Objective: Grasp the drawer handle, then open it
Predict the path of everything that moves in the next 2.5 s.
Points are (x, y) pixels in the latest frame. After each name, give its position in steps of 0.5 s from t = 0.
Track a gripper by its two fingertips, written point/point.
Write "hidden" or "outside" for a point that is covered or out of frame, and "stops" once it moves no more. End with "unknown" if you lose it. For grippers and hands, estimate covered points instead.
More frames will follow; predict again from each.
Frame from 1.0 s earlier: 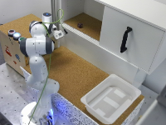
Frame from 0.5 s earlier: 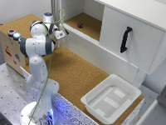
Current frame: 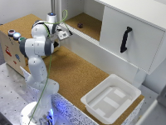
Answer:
wooden drawer with black handle: (40, 47) (43, 49) (46, 51) (48, 52) (51, 54) (52, 55)
gripper: (53, 43)/(53, 43) (58, 45)/(58, 45) (60, 46)/(60, 46) (63, 48)/(63, 48) (65, 49)/(65, 49) (68, 50)/(68, 50)

